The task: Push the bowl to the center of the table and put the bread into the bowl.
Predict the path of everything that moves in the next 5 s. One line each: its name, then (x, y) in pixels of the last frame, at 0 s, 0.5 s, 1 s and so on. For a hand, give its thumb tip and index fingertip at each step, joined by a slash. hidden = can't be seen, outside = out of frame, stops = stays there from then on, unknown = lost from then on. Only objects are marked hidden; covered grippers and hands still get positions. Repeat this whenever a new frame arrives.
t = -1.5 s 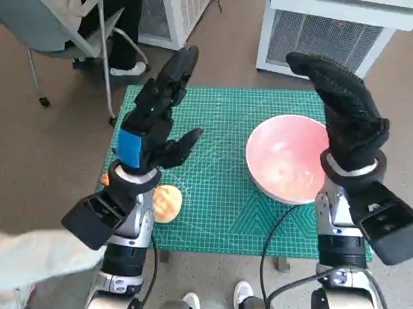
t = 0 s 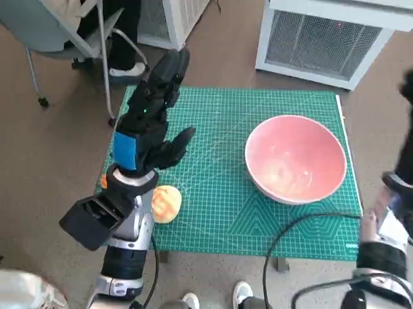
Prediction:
pink bowl: (295, 160) (295, 160) (295, 160) (290, 157) (268, 155) (247, 153) (235, 151) stops
left robot hand: (193, 129)/(186, 50) (189, 129)/(182, 50) (185, 128)/(177, 50) (176, 130)/(167, 54) (169, 134)/(157, 62) (160, 138)/(147, 66) (154, 140)/(137, 70) (120, 135)/(99, 76) (106, 158)/(92, 106) (116, 178)/(106, 130) (124, 185)/(119, 144)
right robot hand: outside outside (409, 138)/(379, 126) (369, 132)/(342, 126) (339, 120)/(314, 117) (320, 106)/(294, 104) (310, 93)/(284, 93) (347, 65)/(313, 53) (367, 91)/(294, 42) (363, 124)/(284, 58) (351, 127)/(273, 64)

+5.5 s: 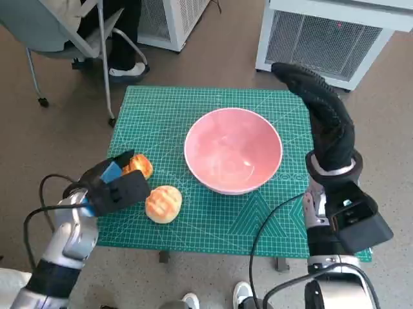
long ridged bread: (127, 176) (126, 173) (124, 166) (152, 142) (187, 115) (217, 129) (226, 144) (226, 153) (230, 156) stops
left robot hand: (136, 188)/(133, 152) (139, 183)/(135, 150) (137, 177)/(136, 144) (162, 157)/(166, 119) (194, 133)/(203, 89) (219, 147)/(235, 109) (224, 161)/(247, 124) (214, 165)/(239, 117) (179, 183)/(203, 129) (153, 209)/(175, 158) (153, 223)/(176, 177)
right robot hand: (349, 129)/(273, 67) (351, 131)/(275, 69) (352, 132)/(275, 71) (356, 135)/(279, 73) (361, 139)/(283, 75) (367, 146)/(288, 78) (372, 150)/(292, 80) (371, 151)/(292, 81) (371, 152)/(290, 83) (370, 153)/(288, 85) (368, 152)/(286, 85)

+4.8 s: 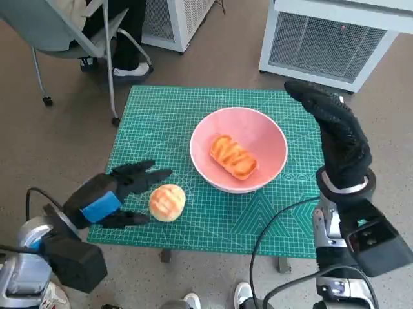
round bread bun: (164, 203) (164, 203) (164, 203) (158, 195) (152, 186) (187, 164) (223, 143) (224, 153) (225, 163) (225, 169) (225, 169)
left robot hand: (149, 220)/(172, 172) (159, 228)/(182, 183) (168, 221)/(190, 185) (164, 213)/(181, 181) (159, 204)/(173, 176) (193, 182)/(210, 156) (227, 160)/(247, 136) (232, 154)/(250, 116) (237, 148)/(252, 96) (234, 141)/(244, 77) (221, 132)/(220, 59)
right robot hand: (368, 152)/(286, 85) (368, 152)/(285, 85) (369, 152)/(286, 86) (370, 152)/(287, 86) (372, 153)/(288, 86) (374, 152)/(290, 85) (376, 151)/(292, 84) (380, 150)/(296, 82) (384, 149)/(299, 80) (389, 142)/(301, 73) (396, 126)/(300, 59)

